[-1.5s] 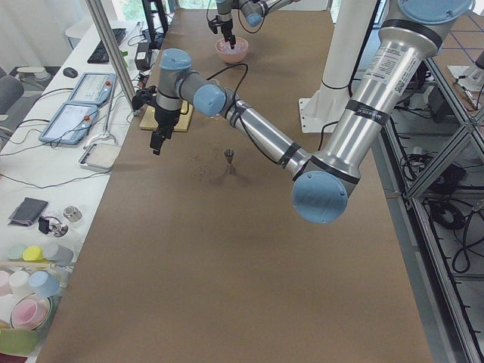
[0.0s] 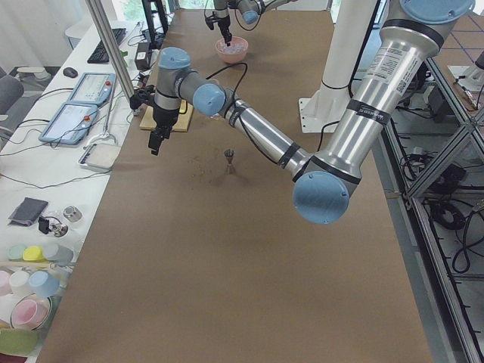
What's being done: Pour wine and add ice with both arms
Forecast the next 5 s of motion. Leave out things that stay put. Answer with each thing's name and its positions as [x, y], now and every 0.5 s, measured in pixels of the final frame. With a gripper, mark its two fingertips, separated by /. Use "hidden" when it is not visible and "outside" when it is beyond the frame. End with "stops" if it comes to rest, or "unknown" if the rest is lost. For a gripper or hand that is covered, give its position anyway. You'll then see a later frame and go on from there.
clear ice cube: [228, 46] [223, 42] [217, 37] [217, 44] [216, 54] [212, 63] [210, 72] [211, 73] [212, 80] [212, 89] [213, 97]
robot's left gripper: [155, 154]/[166, 140] [155, 159]/[167, 144] [148, 189]/[162, 172] [154, 222]/[168, 200] [175, 241]/[188, 218] [182, 244]/[195, 220] [182, 244]/[195, 220] [183, 244]/[195, 221] [182, 244]/[195, 220] [188, 243]/[200, 220] [194, 247]/[206, 223]
robot's right gripper: [229, 46]/[227, 44] [221, 38]/[220, 36] [217, 36]/[216, 35] [216, 46]/[216, 45] [216, 54]/[216, 53] [210, 65]/[211, 64] [209, 73]/[210, 72] [210, 75]/[211, 74] [210, 74]/[212, 71] [214, 60]/[217, 58] [218, 36]/[222, 35]

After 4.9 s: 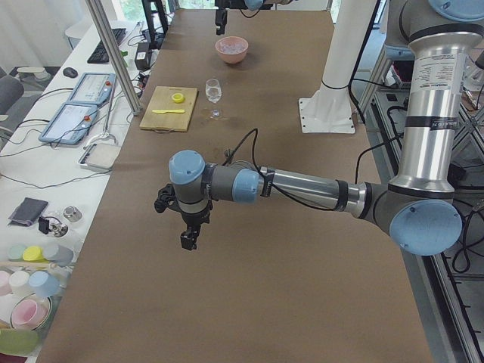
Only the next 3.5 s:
robot's left gripper: [194, 247]/[206, 223] [193, 246]/[206, 223] [196, 252]/[208, 228] [197, 264]/[207, 237] [202, 279]/[211, 251] [202, 277]/[210, 248] [202, 262]/[208, 234] [202, 262]/[208, 234]
robot's right gripper: [218, 38]/[222, 37] [221, 31]/[223, 27] [226, 21]/[225, 15] [231, 10]/[230, 4] [238, 6]/[237, 0] stops

